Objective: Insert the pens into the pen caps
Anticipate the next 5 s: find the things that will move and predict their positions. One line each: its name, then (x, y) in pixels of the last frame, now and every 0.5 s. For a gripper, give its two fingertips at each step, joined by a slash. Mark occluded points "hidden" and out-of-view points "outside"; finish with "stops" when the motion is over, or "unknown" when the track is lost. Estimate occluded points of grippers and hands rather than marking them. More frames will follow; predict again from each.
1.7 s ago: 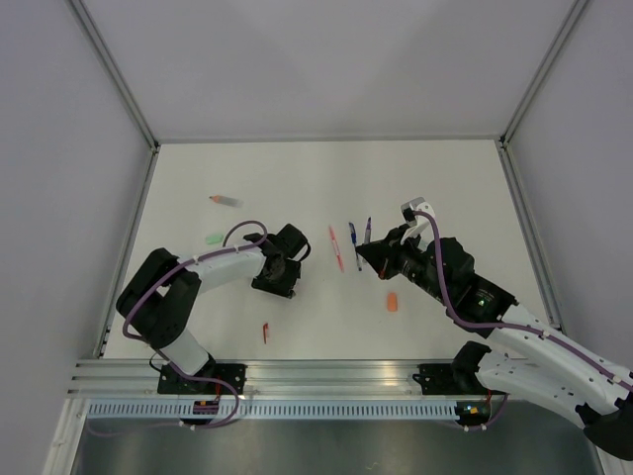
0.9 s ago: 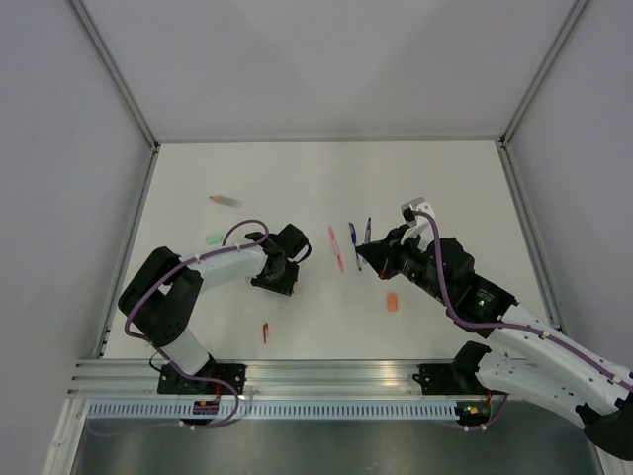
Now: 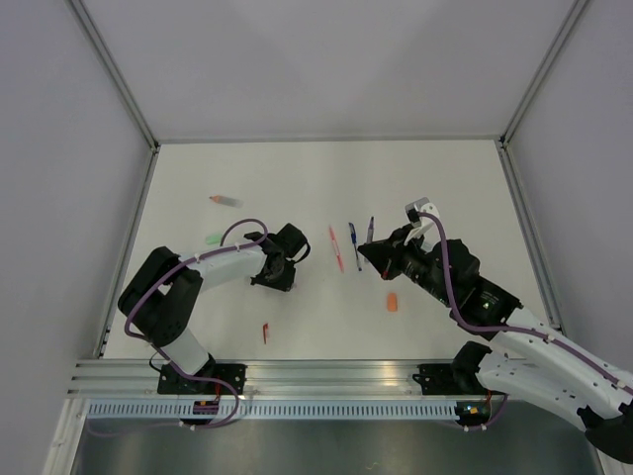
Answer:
purple pen: (370, 237) (360, 245) (346, 255) (334, 266) (333, 268) (333, 268) (333, 269) (332, 269) (332, 269) (332, 270) (332, 277)
translucent pale purple pen cap: (293, 287) (300, 247) (309, 213) (318, 226) (323, 230) (323, 230) (325, 230) (326, 232) (326, 233) (328, 242) (328, 254)
robot's left gripper: (289, 284)/(289, 284) (287, 275)/(287, 275) (308, 212)/(308, 212) (322, 231)/(322, 231) (326, 232)/(326, 232) (326, 232)/(326, 232) (328, 234)/(328, 234) (328, 234)/(328, 234) (329, 236)/(329, 236) (331, 246)/(331, 246) (331, 257)/(331, 258)
robot's right gripper: (362, 245)/(362, 245) (361, 246)/(361, 246) (341, 262)/(341, 262) (327, 275)/(327, 275) (325, 276)/(325, 276) (326, 277)/(326, 277) (326, 277)/(326, 277) (325, 278)/(325, 278) (325, 278)/(325, 278) (325, 278)/(325, 278) (327, 285)/(327, 285)

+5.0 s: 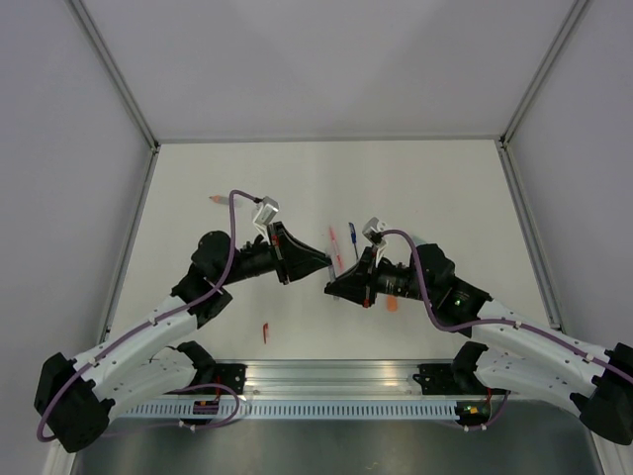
purple pen: (332, 278) (330, 277) (329, 278) (331, 282) (330, 271) (329, 254) (333, 247) (349, 241) (365, 234) (369, 238) (368, 239)
translucent pale purple pen cap: (328, 255) (327, 257) (326, 258) (327, 262) (324, 252) (320, 236) (320, 231) hidden hidden hidden (366, 225)
robot's left gripper: (330, 257)/(331, 259) (322, 242)/(329, 253) (335, 239)/(340, 247) (340, 253)/(340, 253) (337, 244)/(337, 244) (329, 225)/(329, 225) (327, 220)/(328, 220) (294, 247)/(316, 256) (276, 245)/(303, 250) stops
robot's right gripper: (327, 285)/(327, 285) (324, 285)/(324, 285) (323, 287)/(323, 287) (325, 289)/(325, 289) (327, 277)/(327, 277) (327, 256)/(327, 256) (328, 252)/(328, 252) (347, 261)/(347, 261) (373, 233)/(374, 233) (367, 244)/(375, 243) (361, 226)/(373, 224)

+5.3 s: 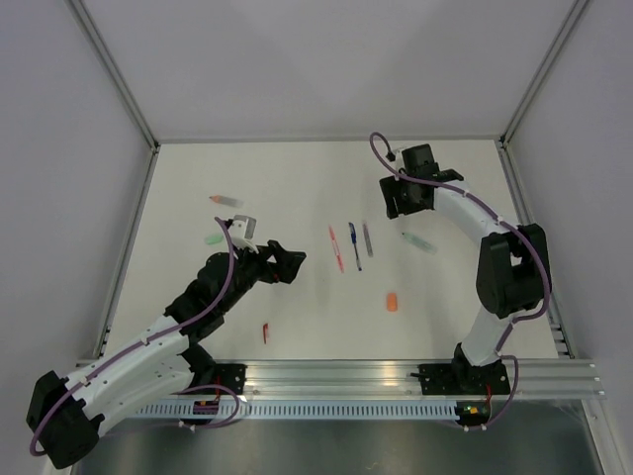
purple pen: (368, 239) (368, 239) (368, 239) (368, 239) (367, 239) (375, 236) hidden hidden hidden (467, 253) (469, 251)
green highlighter: (419, 242) (419, 242) (420, 243) (419, 244) (416, 246) (380, 233) (324, 195) (302, 164) (290, 147) stops
blue pen: (355, 246) (355, 246) (355, 246) (355, 246) (355, 246) (343, 240) (307, 223) (278, 207) (262, 198) stops
pink pen: (336, 248) (336, 248) (336, 248) (336, 248) (336, 248) (335, 248) (322, 243) (316, 239) stops
robot's left gripper: (276, 247)/(303, 252) (277, 248)/(304, 254) (277, 248)/(304, 253) (277, 248)/(304, 253) (278, 249)/(303, 254) (292, 247)/(313, 255) (329, 253)/(343, 267) (293, 224)/(316, 236) (281, 226)/(307, 234) (276, 239)/(300, 249) (271, 238)/(296, 248)
robot's right gripper: (389, 214)/(410, 208) (402, 240)/(420, 232) (405, 242)/(420, 236) (407, 247)/(416, 243) (415, 241)/(415, 241) (396, 225)/(396, 225) (370, 232)/(370, 232) (378, 222)/(378, 222) (437, 190)/(457, 200) (466, 244)/(483, 258) (465, 254)/(474, 261)

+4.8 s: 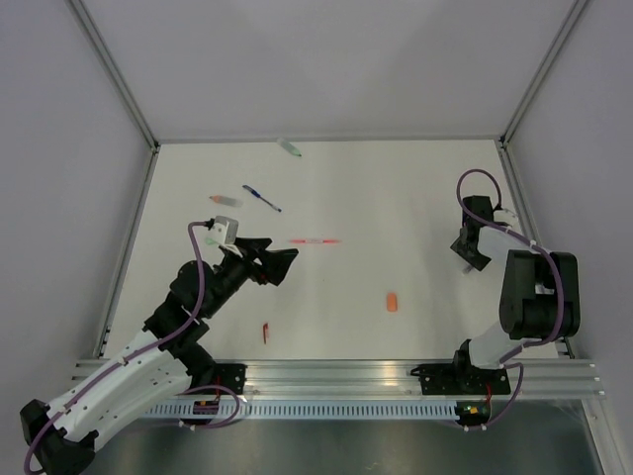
purple pen: (474, 258) (461, 241) (400, 233) (374, 238) stops
pink pen: (315, 241) (314, 242) (315, 242) (315, 242) (315, 242) (315, 242) (315, 242) (315, 240) (320, 248) (333, 274) (343, 296)
robot's left gripper: (271, 238)/(296, 248) (271, 238)/(295, 247) (262, 238)/(287, 246) (263, 239)/(289, 245) (289, 224)/(317, 235) (306, 208)/(322, 229) (310, 229)/(321, 248) (311, 233)/(319, 247) (327, 242)/(329, 243) (341, 232)/(349, 233) (334, 276)/(345, 291)
robot's right gripper: (464, 255)/(477, 266) (457, 243)/(461, 246) (384, 235)/(385, 235) (375, 244)/(381, 244) (377, 229)/(386, 230) (382, 237)/(392, 238) (386, 228)/(396, 229) (389, 227)/(398, 227) (394, 225)/(406, 225) (397, 225)/(410, 225) (405, 224)/(419, 223)

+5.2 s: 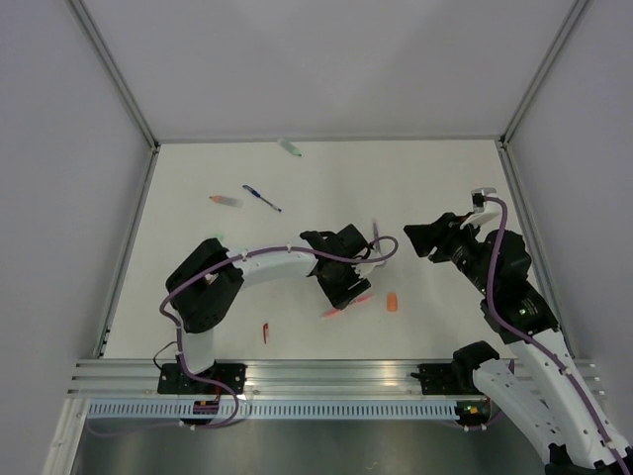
pink pen: (348, 306) (355, 319) (358, 325) (358, 327) (357, 324) (349, 295) (347, 241) (360, 241) (368, 241) stops
robot's left gripper: (332, 289)/(343, 307) (336, 296)/(346, 317) (346, 291)/(358, 313) (350, 311)/(362, 335) (359, 311)/(367, 323) (350, 286)/(350, 286) (355, 227)/(355, 227) (359, 235)/(360, 234) (334, 225)/(347, 220) (263, 206)/(276, 195) (262, 207)/(274, 197)
robot's right gripper: (407, 226)/(420, 225) (411, 227)/(425, 226) (403, 251)/(416, 253) (411, 248)/(425, 249) (415, 246)/(429, 248) (419, 242)/(433, 243) (409, 249)/(423, 249) stops

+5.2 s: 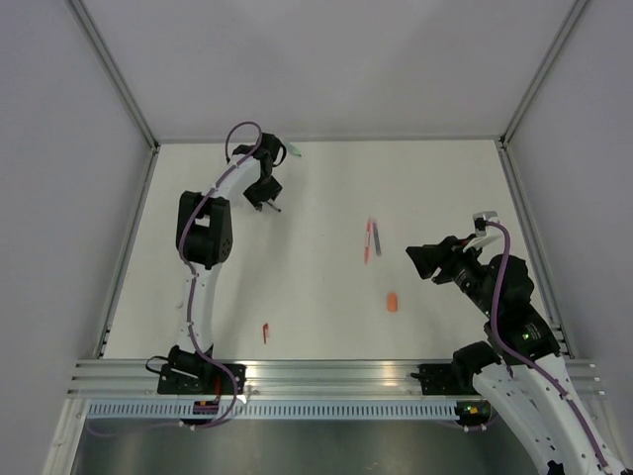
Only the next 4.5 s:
blue pen: (262, 198) (283, 210) (330, 235) (348, 247) stops
robot's left gripper: (260, 210)/(272, 201) (271, 214)/(271, 214) (346, 257)/(346, 257) (340, 259)/(349, 260) (304, 215)/(330, 214) (228, 217)/(253, 206) (224, 199)/(239, 180) (234, 214)/(243, 196) (228, 209)/(235, 192) (228, 212)/(234, 197)

